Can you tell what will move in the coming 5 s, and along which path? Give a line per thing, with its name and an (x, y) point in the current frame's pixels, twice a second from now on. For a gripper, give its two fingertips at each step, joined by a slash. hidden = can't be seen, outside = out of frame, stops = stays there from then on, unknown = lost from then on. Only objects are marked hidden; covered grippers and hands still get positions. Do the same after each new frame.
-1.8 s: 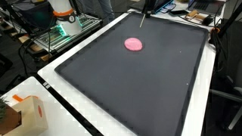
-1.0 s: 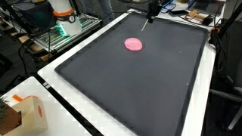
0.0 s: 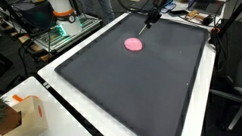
thin wooden stick: (143, 29) (142, 30) (142, 30) (143, 31) (146, 31) (149, 30) (150, 27) (147, 22) (143, 17) (140, 15) (140, 15)
gripper: (149, 28)/(147, 28) (147, 29)/(146, 28) (148, 30)/(147, 29) (149, 31)/(148, 30) (152, 31)/(151, 30) (155, 30)/(154, 28) (157, 26)/(155, 24) (153, 20)/(153, 18) (148, 14)/(148, 13) (144, 13)/(144, 11) (145, 12)/(145, 11)

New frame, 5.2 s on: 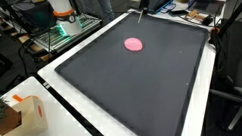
thin wooden stick: (141, 16) (140, 27) (138, 34) (138, 37) (138, 39) (138, 40) (137, 41) (137, 41) (138, 39) (139, 34) (139, 27)
gripper: (145, 14)/(145, 12) (144, 26)/(145, 24) (142, 33)/(143, 30) (141, 37)/(142, 34) (141, 40)/(142, 37) (141, 41)/(141, 38) (140, 42)/(141, 40) (140, 42)/(141, 40) (140, 41)/(141, 39) (143, 35)/(144, 33) (144, 25)/(145, 23)

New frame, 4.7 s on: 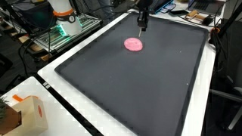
thin wooden stick: (140, 31) (138, 23) (133, 16) (129, 14) (128, 14) (129, 14) (130, 16) (129, 22) (125, 29) hidden hidden
gripper: (144, 31)/(145, 28) (143, 21)/(144, 19) (137, 14)/(137, 12) (132, 13)/(133, 10) (131, 13)/(132, 11) (132, 13)/(132, 10) (133, 16)/(135, 13) (132, 21)/(133, 17) (127, 28)/(128, 24) (126, 37)/(126, 32) (125, 43)/(126, 38)

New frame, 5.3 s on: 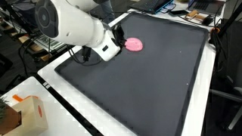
gripper: (124, 46)/(124, 42) (122, 49)/(123, 45) (123, 49)/(123, 44) (125, 46)/(126, 42) (129, 41)/(130, 36) (134, 36)/(135, 32) (135, 35)/(136, 31) (137, 33)/(137, 30) (138, 32)/(139, 29) stops

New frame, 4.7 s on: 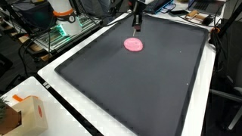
thin wooden stick: (135, 32) (136, 29) (141, 27) (144, 27) (143, 29) (142, 30) (142, 32) (142, 32) (142, 30) (143, 29) (142, 26)
gripper: (138, 32)/(138, 28) (140, 29)/(140, 26) (146, 24)/(145, 22) (150, 24)/(148, 24) (148, 26)/(147, 27) (147, 29)/(146, 29) (147, 30)/(146, 30) (147, 31)/(146, 31) (147, 30)/(145, 30) (148, 28)/(147, 27) (148, 24)/(147, 23)

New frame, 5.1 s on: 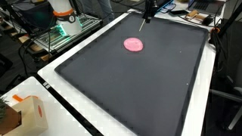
thin wooden stick: (142, 25) (140, 20) (138, 15) (136, 14) (135, 14) (134, 18) (131, 24) (130, 29) (131, 34) (132, 37) (132, 38)
gripper: (148, 23)/(147, 22) (146, 18)/(145, 16) (142, 12)/(142, 10) (141, 11)/(140, 9) (141, 11)/(140, 9) (138, 17)/(138, 14) (135, 23)/(134, 21) (133, 29)/(132, 26) (134, 34)/(134, 31) (135, 36)/(135, 34) (135, 38)/(134, 35)

